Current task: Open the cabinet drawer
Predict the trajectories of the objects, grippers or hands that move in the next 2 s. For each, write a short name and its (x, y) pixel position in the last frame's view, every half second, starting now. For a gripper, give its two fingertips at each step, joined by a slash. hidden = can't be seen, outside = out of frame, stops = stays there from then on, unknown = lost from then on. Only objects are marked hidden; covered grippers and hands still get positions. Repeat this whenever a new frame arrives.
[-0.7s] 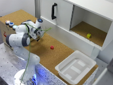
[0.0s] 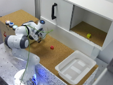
wooden drawer with black handle: (29, 34) (30, 35) (32, 37) (33, 37) (33, 37)
gripper: (40, 36)/(38, 35) (41, 37)/(40, 36) (43, 39)/(42, 38) (44, 40)/(43, 39) (46, 40)/(42, 37)

